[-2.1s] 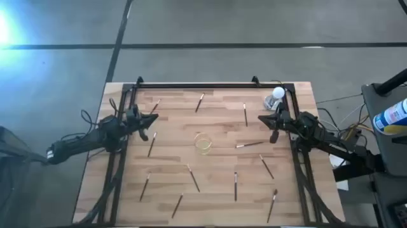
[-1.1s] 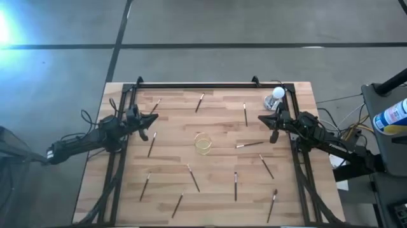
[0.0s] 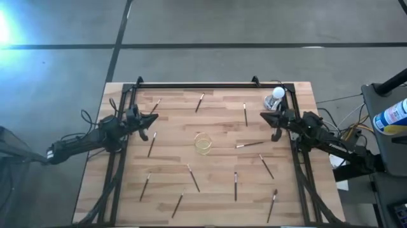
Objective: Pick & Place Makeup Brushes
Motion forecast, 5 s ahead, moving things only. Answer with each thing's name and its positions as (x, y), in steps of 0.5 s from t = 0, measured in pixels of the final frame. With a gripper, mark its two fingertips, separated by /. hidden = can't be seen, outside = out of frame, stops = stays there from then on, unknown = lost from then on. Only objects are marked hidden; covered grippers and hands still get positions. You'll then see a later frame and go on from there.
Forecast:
robot's right gripper: (261, 114)/(261, 114) (259, 116)/(259, 116) (249, 129)/(249, 129) (246, 139)/(247, 137) (238, 147)/(237, 143) (237, 148)/(237, 144) (238, 147)/(238, 146) (237, 144)/(237, 143) (239, 140)/(239, 140) (237, 153)/(238, 149) (236, 151)/(237, 148)

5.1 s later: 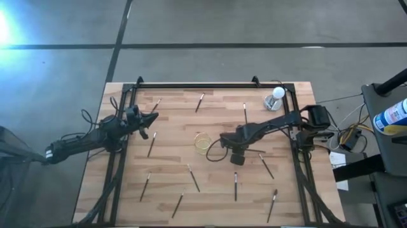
black-handled makeup brush: (252, 150) (252, 153) (249, 149) (242, 143) (226, 132) (211, 130) (201, 135) (199, 138) (200, 140) (202, 142) (203, 141)
robot's right gripper: (236, 151)/(237, 148) (237, 151)/(237, 150) (236, 149)/(236, 149) (233, 139)/(233, 139) (223, 130)/(223, 130) (211, 123)/(212, 122) (198, 133)/(198, 133) (199, 133)/(199, 133) (200, 134)/(200, 134) (201, 134)/(202, 132) (214, 128)/(214, 128)

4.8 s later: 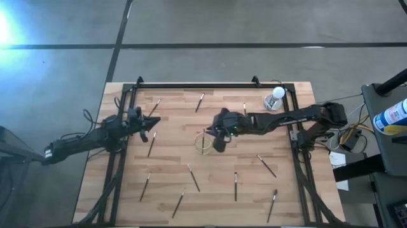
black-handled makeup brush: (152, 145) (152, 145) (152, 145) (152, 145) (151, 144) (164, 134) (179, 122) (186, 116) (187, 114) (189, 116) (199, 124)
robot's left gripper: (161, 121)/(161, 121) (164, 122)/(164, 122) (156, 126)/(157, 126) (154, 130)/(158, 132) (156, 131)/(157, 131) (158, 125)/(158, 125) (178, 110)/(178, 110) (184, 108)/(184, 108) (185, 106)/(185, 106) (185, 106)/(185, 106) (179, 109)/(180, 111)
robot's right gripper: (207, 132)/(208, 130) (221, 121)/(221, 121) (225, 121)/(225, 121) (225, 121)/(225, 121) (225, 121)/(225, 121) (225, 122)/(225, 121) (223, 121)/(223, 121) (207, 119)/(208, 116) (189, 114)/(190, 108) (185, 113)/(185, 113) (198, 118)/(198, 117)

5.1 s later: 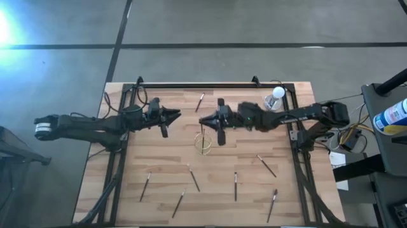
black-handled makeup brush: (202, 126) (204, 135) (203, 138) (205, 141) stops
robot's left gripper: (179, 111)/(180, 113) (177, 115)/(177, 118) (177, 116)/(178, 118) (177, 116)/(178, 118) (177, 116)/(178, 119) (171, 102)/(171, 102) (175, 97)/(175, 97) (160, 100)/(162, 100) stops
robot's right gripper: (200, 122)/(200, 121) (201, 129)/(201, 128) (199, 129)/(199, 129) (199, 131)/(200, 128) (212, 127)/(212, 127) (225, 118)/(225, 118) (227, 116)/(227, 116) stops

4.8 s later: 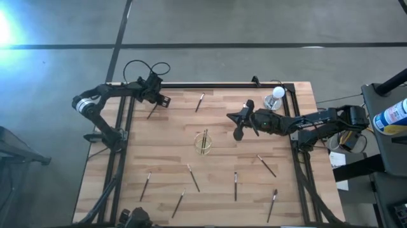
black-handled makeup brush: (154, 108) (154, 108) (154, 108) (154, 108) (154, 108) (154, 107) (155, 106) (166, 101) (174, 101) (178, 102) (180, 105)
robot's left gripper: (159, 100)/(162, 101) (159, 100)/(162, 101) (159, 100)/(162, 101) (159, 101)/(162, 102) (160, 102)/(161, 102) (160, 103)/(160, 103) (160, 98)/(160, 98) (169, 90)/(169, 90) (173, 91)/(173, 91) (175, 91)/(175, 91) (177, 95)/(177, 95)
robot's right gripper: (226, 115)/(226, 115) (226, 115)/(226, 115) (227, 115)/(227, 115) (227, 115)/(227, 115) (227, 115)/(227, 115) (227, 115)/(227, 115) (227, 115)/(227, 115) (226, 115)/(226, 115) (221, 115)/(221, 115) (207, 116)/(207, 116) (190, 112)/(190, 109)

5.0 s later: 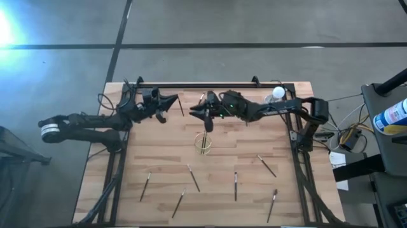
black-handled makeup brush: (180, 105) (182, 108) (182, 109) (182, 109) (182, 109) (183, 110) (183, 110) (185, 110) (187, 111) (197, 114) (209, 131)
robot's left gripper: (177, 95)/(177, 95) (178, 99)/(178, 99) (179, 100)/(179, 100) (179, 100)/(179, 100) (179, 100)/(179, 100) (179, 100)/(179, 100) (179, 101)/(179, 101) (179, 102)/(179, 102) (179, 101)/(179, 102) (179, 103)/(180, 106) (180, 105)/(181, 108)
robot's right gripper: (190, 112)/(190, 109) (182, 107)/(182, 104) (182, 107)/(182, 104) (182, 107)/(183, 102) (179, 110)/(180, 105) (178, 108)/(179, 107) (179, 108)/(179, 107) (179, 109)/(179, 108) (183, 110)/(183, 109) (193, 113)/(193, 112) (204, 127)/(204, 127)

